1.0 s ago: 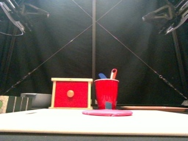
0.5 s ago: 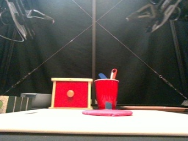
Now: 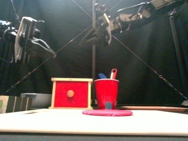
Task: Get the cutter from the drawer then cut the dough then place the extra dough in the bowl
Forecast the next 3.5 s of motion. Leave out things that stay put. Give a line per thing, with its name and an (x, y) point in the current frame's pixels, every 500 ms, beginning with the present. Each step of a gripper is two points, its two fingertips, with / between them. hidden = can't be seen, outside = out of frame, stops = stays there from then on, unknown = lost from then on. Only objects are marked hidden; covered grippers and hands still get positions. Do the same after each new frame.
left gripper: (54, 57)/(56, 55) (56, 71)/(58, 69) (63, 80)/(67, 75) (67, 88)/(74, 79) (66, 95)/(76, 85) (66, 99)/(74, 92) (69, 98)/(75, 93) (68, 98)/(75, 93)
right gripper: (80, 44)/(81, 45) (71, 78)/(73, 79) (71, 78)/(73, 79) (72, 78)/(73, 79) (71, 78)/(73, 79) (71, 78)/(73, 79) stops

